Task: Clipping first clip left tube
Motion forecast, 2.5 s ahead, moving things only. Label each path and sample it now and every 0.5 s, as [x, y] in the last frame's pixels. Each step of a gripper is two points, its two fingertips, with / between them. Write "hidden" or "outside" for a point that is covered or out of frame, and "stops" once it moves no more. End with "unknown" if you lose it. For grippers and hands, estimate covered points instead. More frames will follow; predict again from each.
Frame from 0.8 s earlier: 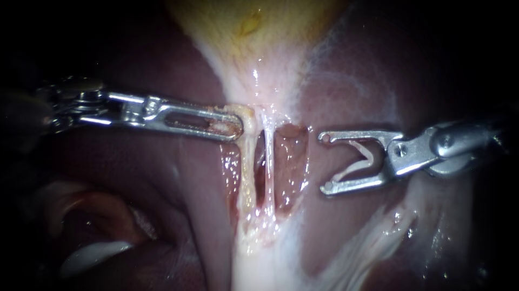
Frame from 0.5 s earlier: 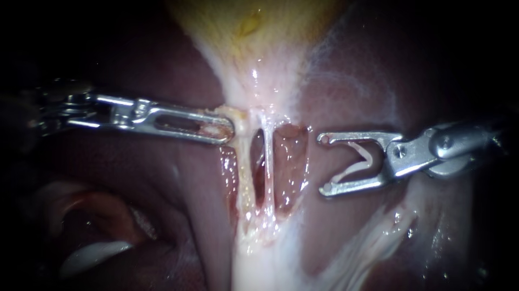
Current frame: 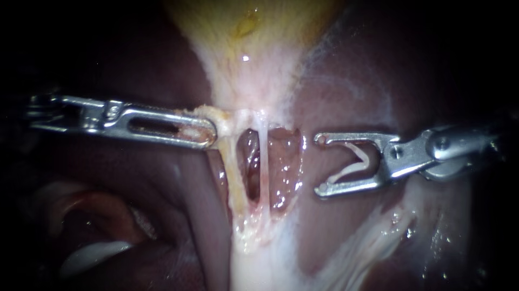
white surgical clip: [349, 163] [316, 174] [283, 184] [251, 195] [242, 207] [234, 218]
right gripper: [315, 139]/[315, 192] [285, 150]/[284, 203] [259, 161]/[252, 212] [233, 172]/[221, 221] [218, 190]/[212, 229] [203, 207]/[203, 237]

